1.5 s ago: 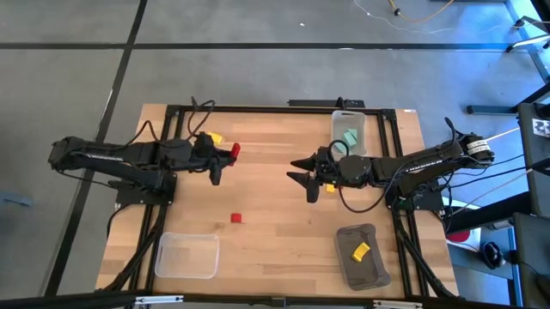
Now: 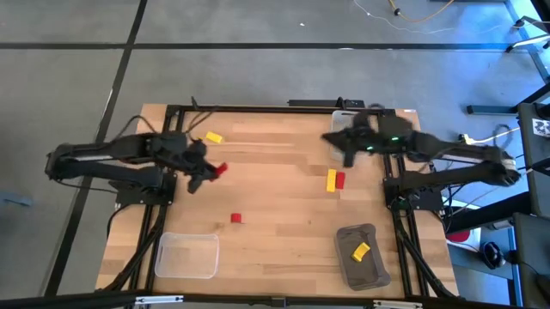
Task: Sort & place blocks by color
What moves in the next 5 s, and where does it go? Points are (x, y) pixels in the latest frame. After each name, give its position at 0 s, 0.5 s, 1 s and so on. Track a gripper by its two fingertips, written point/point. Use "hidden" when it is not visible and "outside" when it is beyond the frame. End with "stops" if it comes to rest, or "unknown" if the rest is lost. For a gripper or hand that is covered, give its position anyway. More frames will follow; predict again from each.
long red block: (220, 171) (234, 169) (248, 167) (253, 173) (221, 212) (195, 244) hidden (203, 256) stops
robot's left gripper: (218, 173)/(219, 177) (188, 163)/(190, 166) (228, 162)/(229, 165) (261, 167)/(262, 170) (241, 206)/(241, 210) (190, 247)/(190, 253) (193, 254)/(192, 261) (196, 244)/(197, 257) (203, 219)/(204, 233) (237, 150)/(240, 161) (246, 160)/(247, 170)
robot's right gripper: (320, 138)/(320, 138) (369, 109)/(369, 109) (311, 142)/(311, 142) (282, 161)/(282, 161) (283, 156)/(283, 156) (284, 157)/(284, 157) (284, 155)/(284, 155) (284, 155)/(284, 155) (284, 155)/(284, 155) (284, 164)/(284, 164) (284, 169)/(284, 169)

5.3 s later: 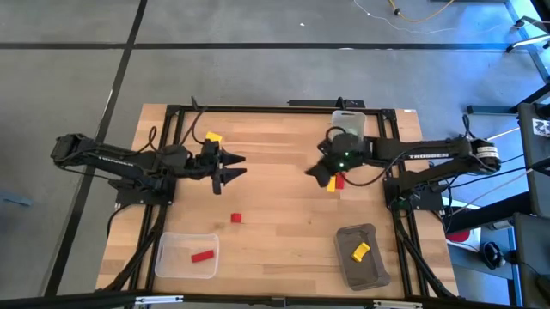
red wedge block: (340, 180) (340, 180) (340, 180) (340, 180) (341, 181) (335, 179) (297, 166) (275, 159) (265, 165) (262, 164) (261, 162)
long yellow block: (331, 180) (331, 180) (330, 179) (329, 178) (312, 167) (307, 166) stops
robot's left gripper: (246, 159)/(247, 169) (246, 157)/(247, 167) (246, 157)/(247, 167) (246, 156)/(247, 165) (246, 155)/(247, 165) (246, 155)/(247, 165) (246, 155)/(247, 165) (257, 165)/(256, 172) (267, 167)/(265, 172) (265, 159)/(262, 166) (274, 161)/(272, 167)
robot's right gripper: (304, 173)/(304, 173) (335, 175)/(342, 173) (337, 174)/(349, 172) (336, 175)/(348, 173) (337, 175)/(347, 175) (339, 177)/(346, 177) (291, 155)/(294, 153) (271, 158)/(272, 154) (260, 163)/(262, 159) (261, 156)/(262, 152) (260, 153)/(261, 150)

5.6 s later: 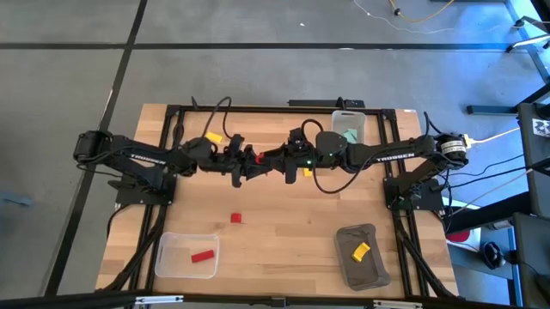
red wedge block: (260, 160) (242, 153) (224, 147) (223, 157) (207, 213) hidden hidden (190, 249) stops
robot's left gripper: (274, 164)/(273, 167) (262, 160)/(262, 164) (235, 146)/(236, 151) (235, 147)/(236, 152) (217, 214)/(217, 220) (185, 253)/(185, 261) (185, 245)/(186, 257) (198, 218)/(200, 230) (225, 202)/(225, 214) (238, 207)/(238, 223) (236, 208)/(236, 224)
robot's right gripper: (260, 161)/(261, 157) (280, 158)/(284, 147) (305, 164)/(309, 154) (307, 158)/(307, 146) (306, 159)/(307, 148) (306, 162)/(307, 151) stops

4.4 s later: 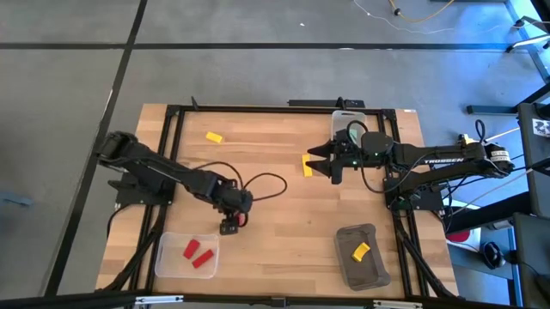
small red cube: (236, 218) hidden hidden hidden (243, 163) (240, 157) (241, 160) (212, 215) (201, 234) (189, 252) (185, 260)
robot's left gripper: (238, 207)/(238, 222) (237, 208)/(236, 224) (237, 210)/(237, 226) (238, 209)/(238, 215) (244, 167)/(247, 173) (244, 158)/(244, 162) (244, 161)/(244, 165) (215, 212)/(215, 218) (178, 257)/(178, 264) (182, 255)/(182, 262) (182, 250)/(183, 265)

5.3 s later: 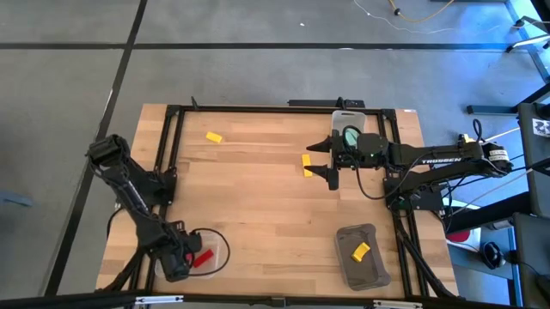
robot's left gripper: (184, 248)/(186, 264) (181, 251)/(181, 269) (219, 189)/(222, 203) (234, 136)/(238, 150) (238, 143)/(240, 158) (238, 143)/(240, 157) (237, 141)/(240, 156) stops
robot's right gripper: (304, 167)/(307, 149) (305, 167)/(307, 150) (304, 167)/(307, 149) (304, 160)/(307, 142) (303, 160)/(307, 142) (303, 160)/(307, 142) (305, 165)/(316, 156) (304, 171)/(320, 165) (301, 172)/(316, 168) (301, 175)/(312, 172) (304, 179)/(309, 175)

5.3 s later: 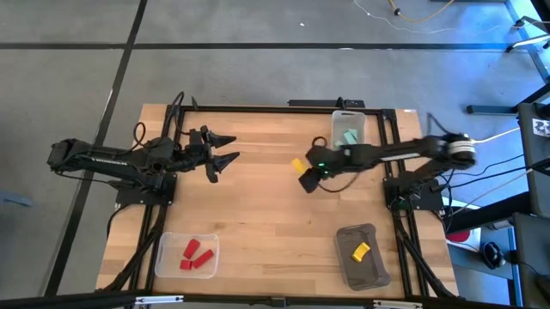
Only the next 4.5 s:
long yellow block: (300, 167) (298, 163) (296, 158) (302, 168) (340, 237) (370, 264) (379, 271) (373, 268) (361, 261) (356, 266)
robot's right gripper: (303, 177)/(308, 173) (297, 162)/(297, 157) (297, 164)/(297, 159) (297, 176)/(298, 171) (345, 246)/(347, 241) (380, 273)/(385, 269) (377, 278)/(383, 273) (374, 276)/(379, 271) (359, 266)/(364, 261) (355, 268)/(365, 258)

